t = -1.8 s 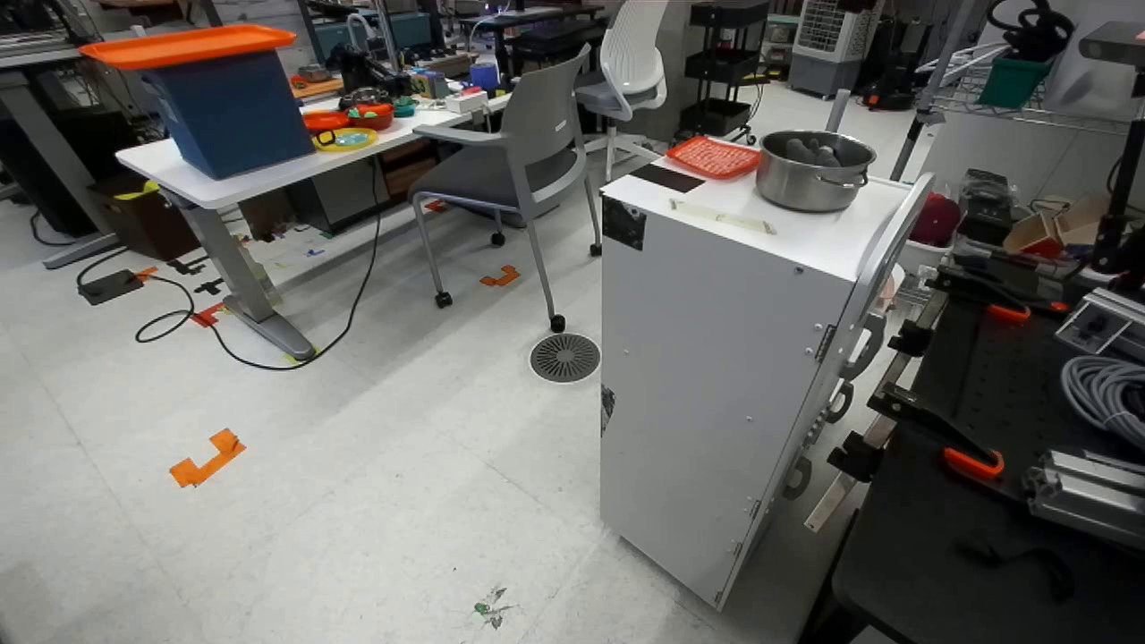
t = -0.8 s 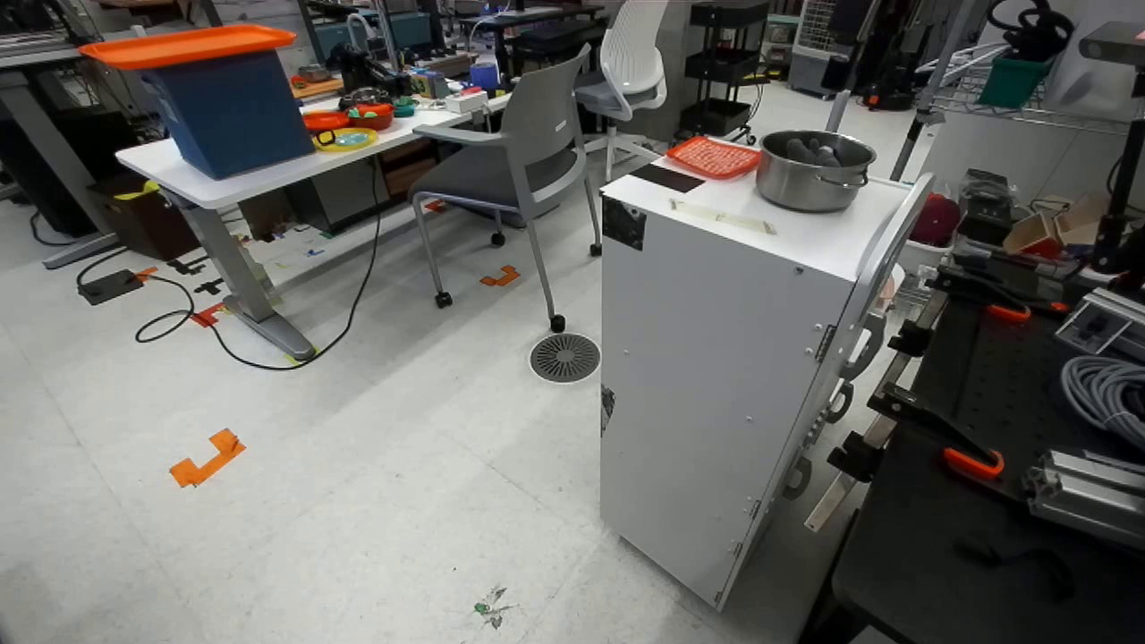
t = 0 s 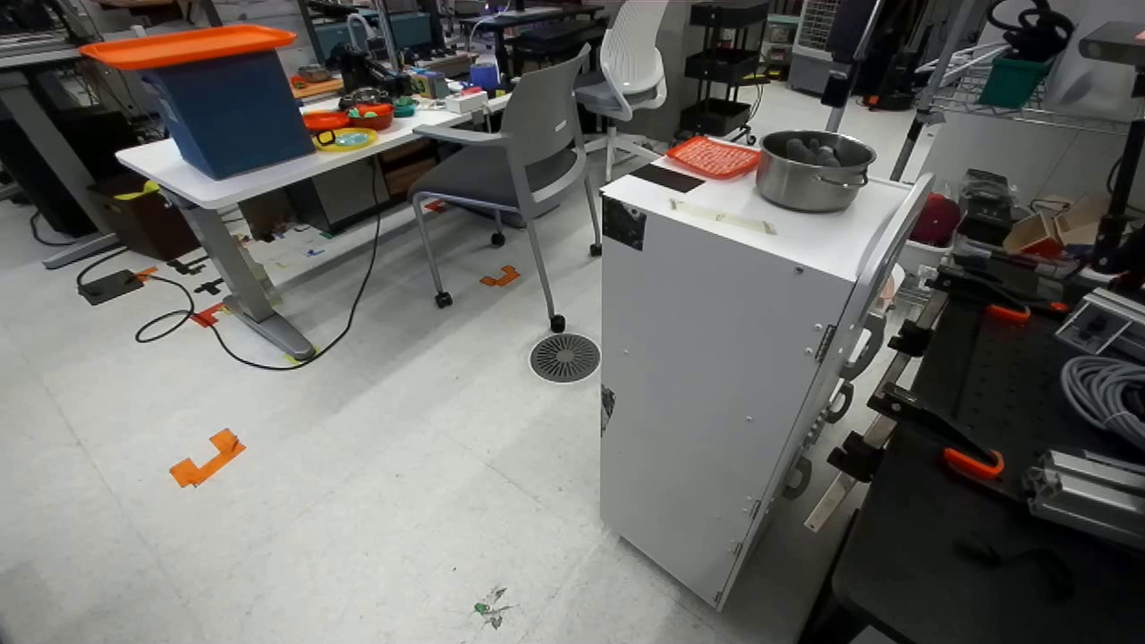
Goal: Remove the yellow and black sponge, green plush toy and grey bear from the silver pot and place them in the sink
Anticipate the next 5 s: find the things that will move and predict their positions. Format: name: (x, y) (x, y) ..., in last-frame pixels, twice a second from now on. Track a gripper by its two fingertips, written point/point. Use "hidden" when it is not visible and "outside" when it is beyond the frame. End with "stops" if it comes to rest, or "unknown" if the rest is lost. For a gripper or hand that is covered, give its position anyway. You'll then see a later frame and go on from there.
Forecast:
gripper: (866, 94)/(833, 106) (869, 96)/(836, 108) (866, 89)/(835, 105) (855, 84)/(827, 104) (850, 111)/(825, 131) (844, 118)/(822, 140) (846, 118)/(823, 140) (850, 117)/(824, 137) (851, 117)/(824, 138) (851, 123)/(823, 143) (838, 133)/(811, 151)

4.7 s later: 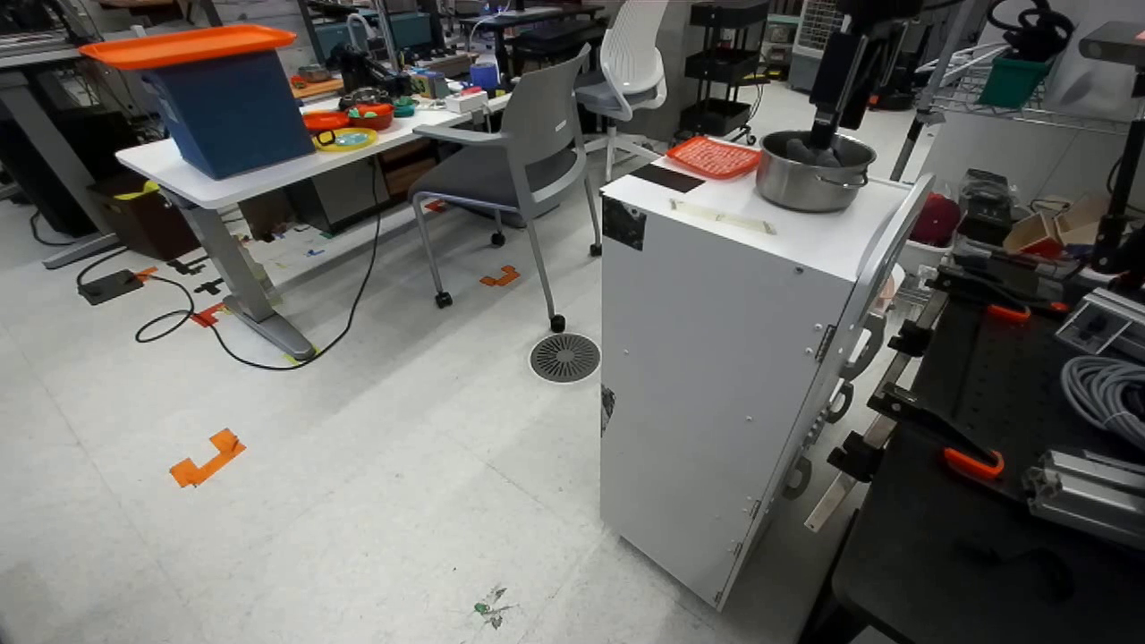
gripper: (847, 128)/(820, 147) (835, 135)/(808, 152) (832, 136)/(806, 152) (832, 141)/(806, 158) (819, 157)/(808, 164) (813, 161)/(813, 161) (818, 153)/(805, 161) (825, 136)/(799, 152) (825, 136)/(799, 152) (821, 142)/(800, 155) (811, 154)/(805, 158)

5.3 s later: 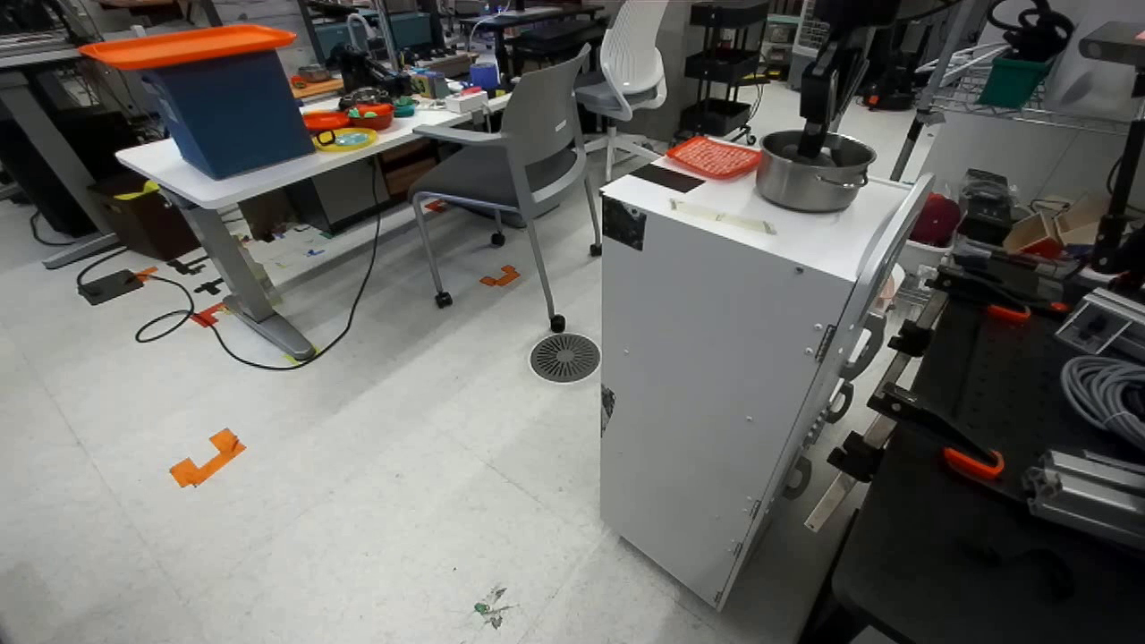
gripper: (808, 156)/(808, 156) (818, 147)/(806, 158) (829, 131)/(805, 153) (830, 132)/(806, 154) (833, 134)/(809, 156) (834, 134)/(809, 156) (829, 130)/(805, 151) (819, 125)/(795, 146) (818, 126)/(795, 147) (822, 143)/(801, 166) (819, 153)/(798, 176)

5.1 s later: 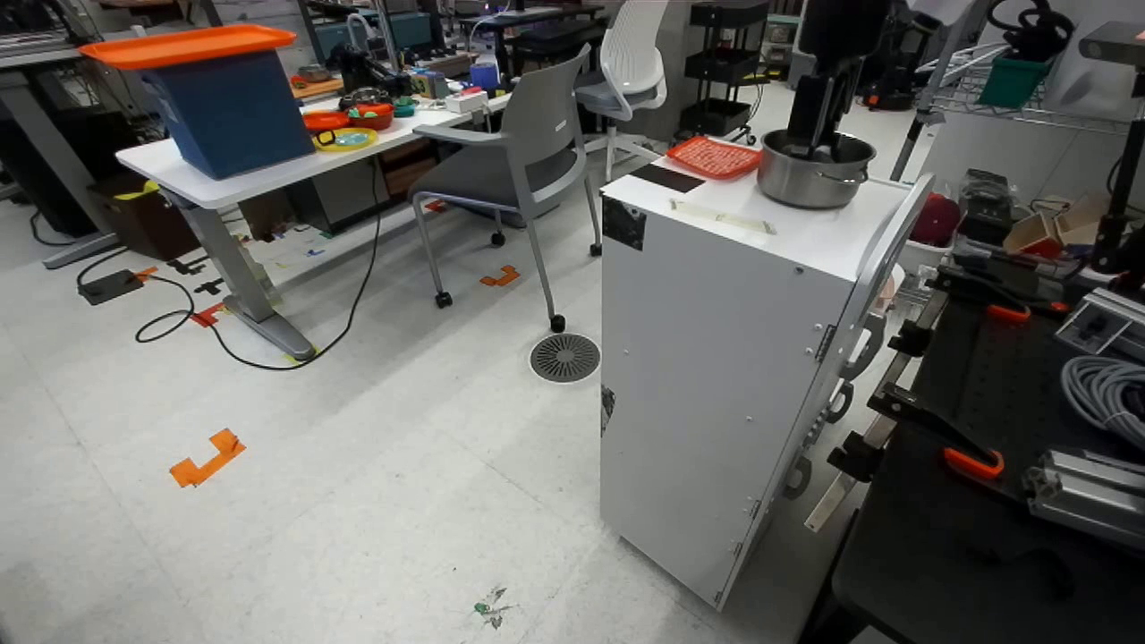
grey plush bear: (812, 157) (808, 159) (807, 159) (805, 149) (807, 130) (820, 107) (834, 84) (857, 77) (883, 109) (880, 172) hidden
gripper: (817, 155)/(798, 176) (808, 167)/(800, 176) (804, 170)/(802, 172) (802, 155)/(800, 157) (805, 119)/(803, 121) (817, 82)/(815, 84) (835, 65)/(832, 67) (856, 79)/(853, 81) (892, 84)/(888, 86) (898, 96)/(872, 108) (884, 93)/(847, 114)

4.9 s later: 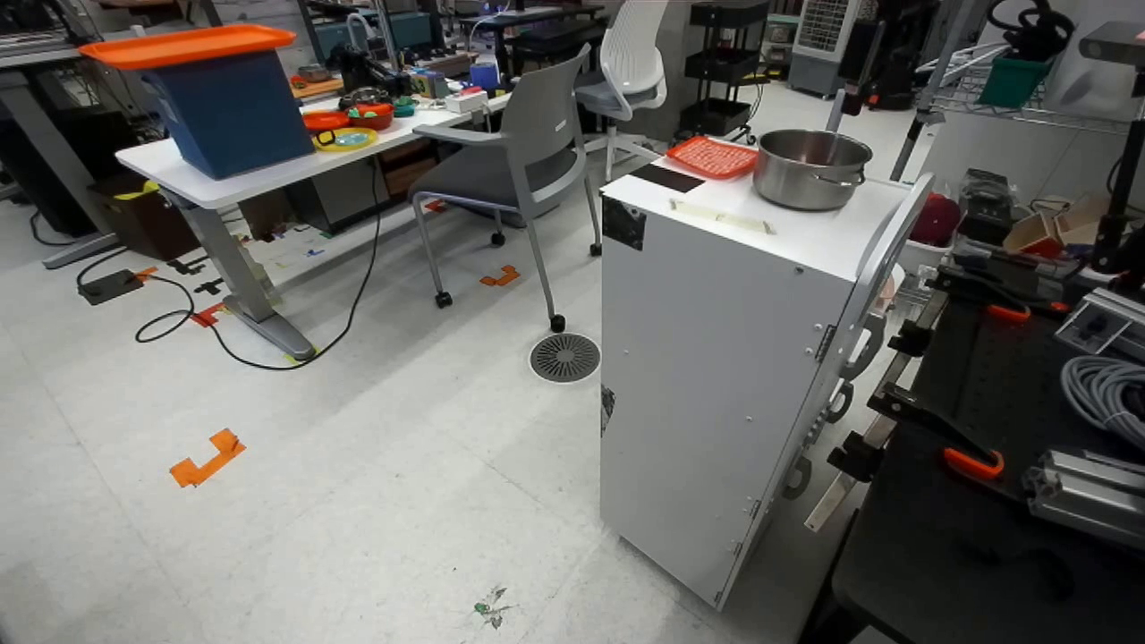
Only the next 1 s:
gripper: (889, 94)/(853, 114) (874, 75)/(840, 96) outside/(860, 14)

